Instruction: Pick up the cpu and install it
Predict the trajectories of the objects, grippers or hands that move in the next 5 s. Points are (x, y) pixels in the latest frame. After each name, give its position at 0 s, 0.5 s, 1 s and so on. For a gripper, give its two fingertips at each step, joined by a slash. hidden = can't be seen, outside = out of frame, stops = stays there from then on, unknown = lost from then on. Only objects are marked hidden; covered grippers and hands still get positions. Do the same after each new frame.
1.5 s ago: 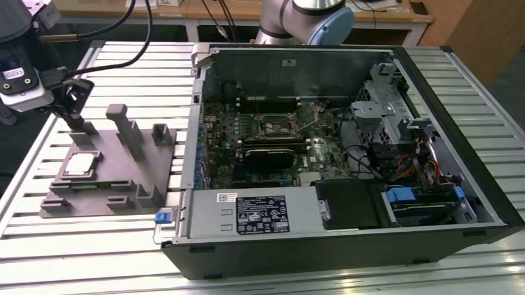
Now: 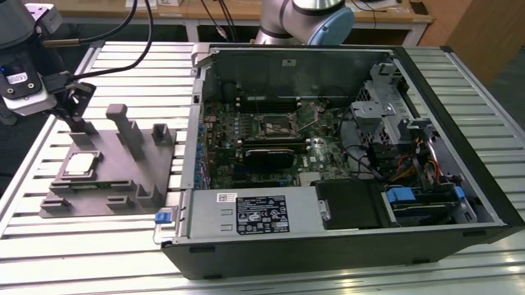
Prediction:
gripper: (85, 134)/(85, 134) (86, 135)/(86, 135) (87, 136)/(86, 136) (87, 137)/(87, 137) (88, 138)/(88, 138) (89, 139)/(88, 139) (89, 140)/(89, 140) (89, 142)/(89, 142) stops

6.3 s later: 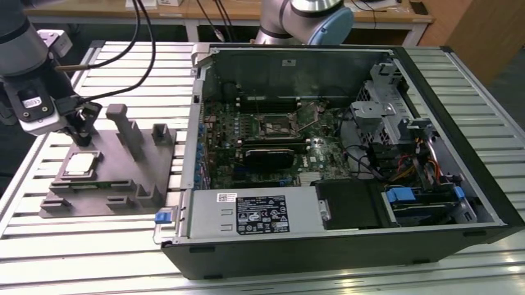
gripper: (91, 148)/(91, 148) (92, 149)/(91, 149) (92, 150)/(92, 150) (92, 152)/(91, 152) (90, 152)/(90, 152) (88, 153)/(88, 153) (87, 155)/(87, 155) (86, 157)/(86, 157) (85, 160)/(85, 160) (85, 163)/(84, 163) (85, 165)/(84, 165)

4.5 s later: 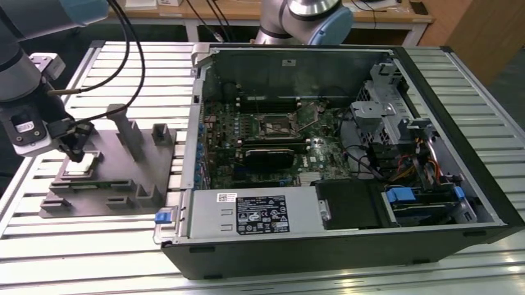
gripper: (85, 163)/(84, 163) (85, 165)/(84, 165) (84, 167)/(84, 167) (84, 168)/(84, 168) (89, 169)/(79, 168) (94, 168)/(72, 168) stops

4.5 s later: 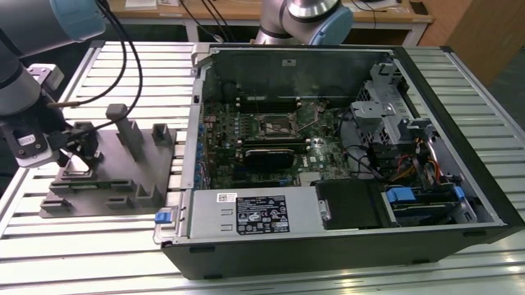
silver square CPU: (80, 163) (80, 163) (80, 163) (80, 163) (80, 163) (80, 163) (79, 162) (78, 161) (77, 160) (74, 158) (71, 156)

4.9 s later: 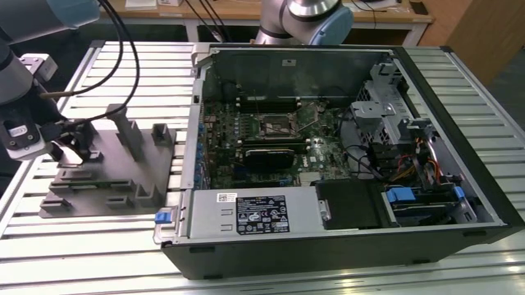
silver square CPU: (71, 157) (69, 154) (67, 152) (65, 150) (62, 147) (60, 144) (58, 141) (56, 138) (53, 135) (49, 131) (45, 128)
gripper: (91, 163)/(68, 163) (89, 161)/(66, 161) (88, 159)/(64, 159) (86, 157)/(62, 157) (84, 154)/(60, 154) (82, 152)/(58, 152) (80, 149)/(56, 149) (78, 146)/(53, 146) (75, 143)/(50, 143) (72, 139)/(46, 139) (69, 135)/(43, 135)

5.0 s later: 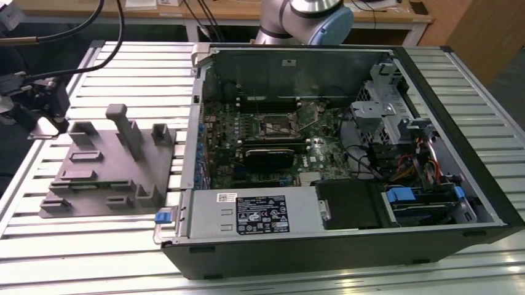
silver square CPU: (45, 128) (42, 124) (39, 120) (35, 117) (32, 113) (28, 109) (25, 105) (21, 102) (17, 98) (14, 93) (11, 89)
gripper: (69, 135)/(43, 135) (67, 132)/(40, 132) (64, 129)/(37, 129) (61, 126)/(34, 125) (58, 122)/(30, 122) (55, 118)/(27, 118) (53, 115)/(24, 115) (50, 111)/(21, 111) (47, 108)/(17, 107) (44, 104)/(14, 104) (41, 100)/(10, 100)

